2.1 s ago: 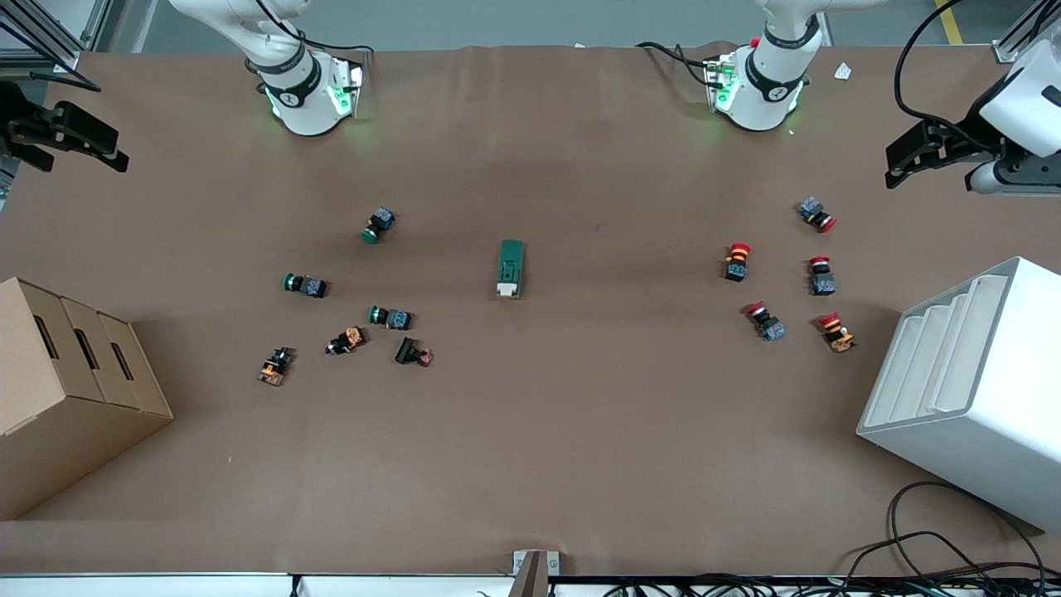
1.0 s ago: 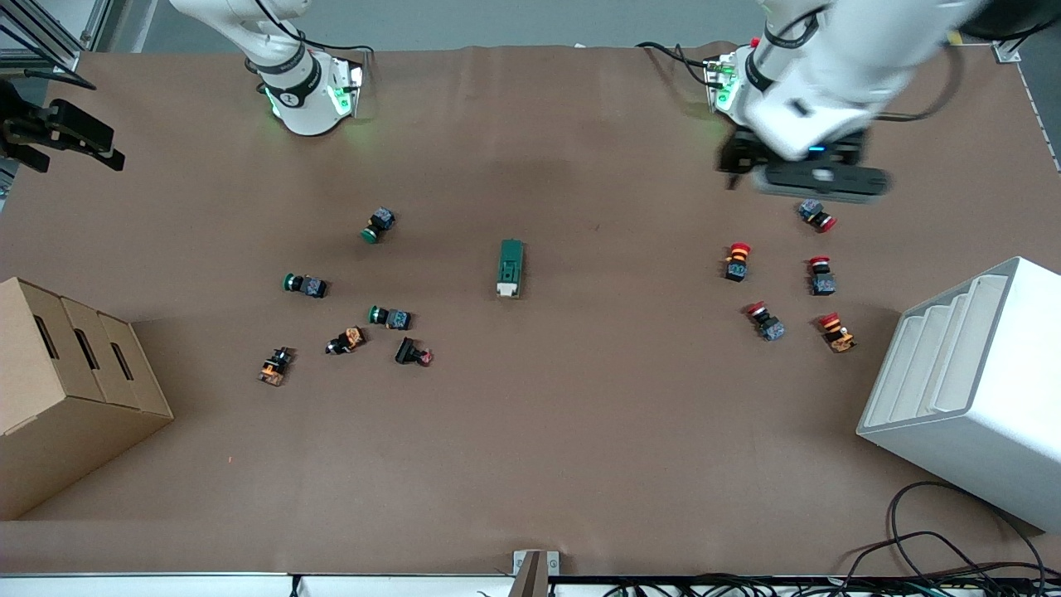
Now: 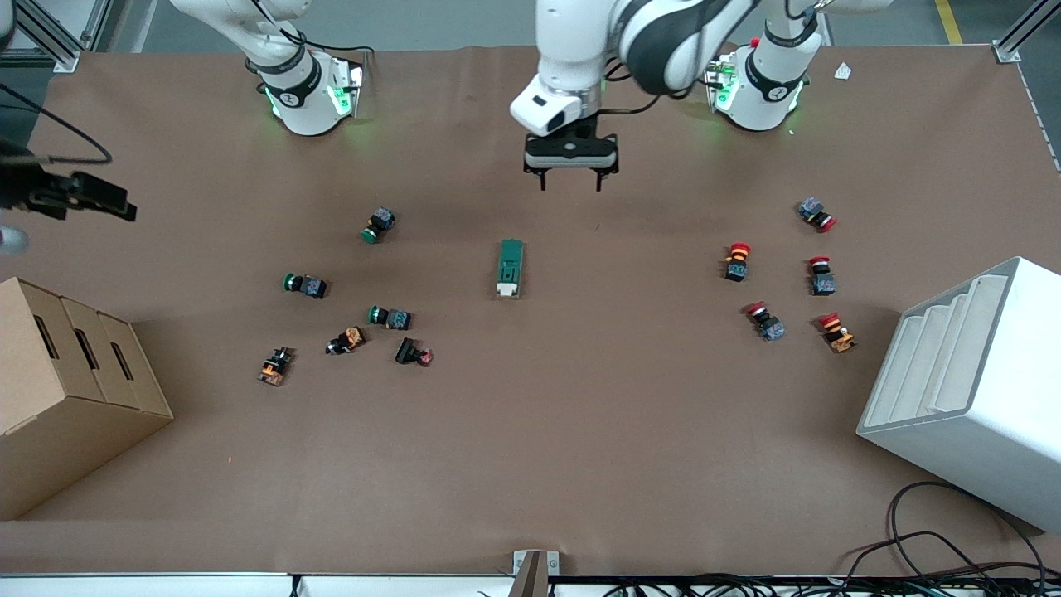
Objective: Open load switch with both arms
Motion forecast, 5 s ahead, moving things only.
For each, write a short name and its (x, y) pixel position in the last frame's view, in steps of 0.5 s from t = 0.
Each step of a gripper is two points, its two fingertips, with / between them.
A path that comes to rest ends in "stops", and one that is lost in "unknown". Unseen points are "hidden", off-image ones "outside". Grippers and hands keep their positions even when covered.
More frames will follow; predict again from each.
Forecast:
robot's left gripper: (545, 187)/(596, 188) (515, 199)/(560, 198) (499, 210)/(540, 210) (502, 226)/(541, 226) (491, 238)/(530, 240) stops
robot's right gripper: (67, 213)/(133, 214) (180, 236)/(234, 262) (359, 269)/(390, 310) (457, 270)/(474, 311) (479, 265)/(492, 306) (487, 259)/(497, 300) (498, 251)/(506, 293) (497, 233)/(507, 276) (495, 220)/(506, 262) (499, 206)/(511, 247) (499, 205)/(510, 245)

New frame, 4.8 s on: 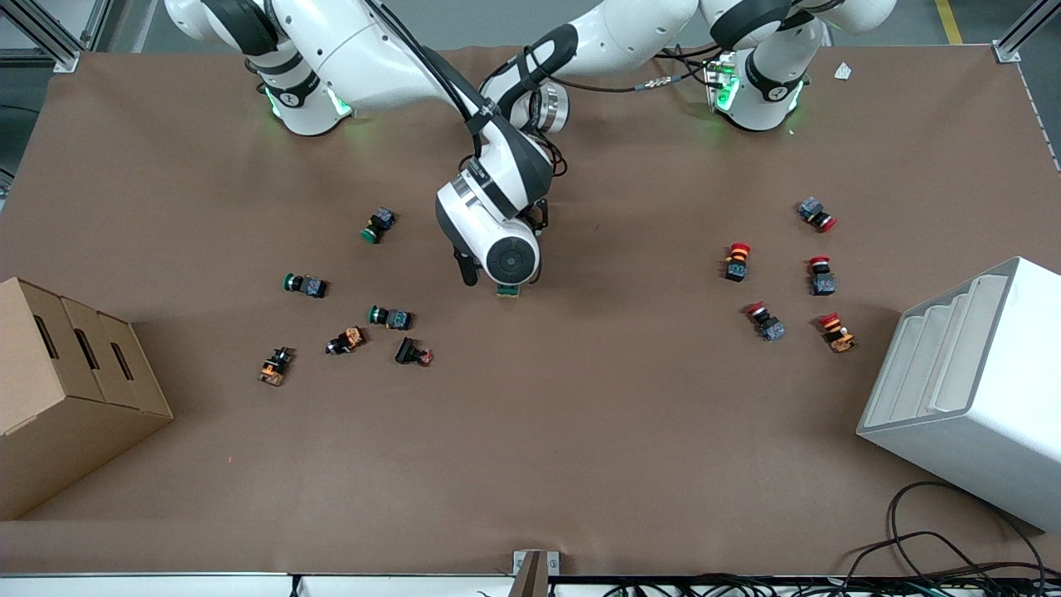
robot's left gripper: (493, 246)/(532, 248) (493, 246)/(532, 248) (493, 246)/(532, 248) (493, 246)/(531, 246) (478, 238)/(518, 232) (485, 237)/(534, 226) (578, 276)/(633, 254) (693, 296)/(752, 270) (816, 257)/(887, 245) (892, 213)/(968, 216) (899, 185)/(973, 193)
robot's right gripper: (499, 205)/(510, 245) (499, 204)/(510, 244) (497, 210)/(510, 251) (426, 269)/(458, 304) (282, 317)/(332, 336) (160, 314)/(220, 318) (113, 299)/(177, 300) (85, 293)/(151, 294) (84, 291)/(150, 292) (73, 253)/(141, 254) (49, 220)/(121, 220)

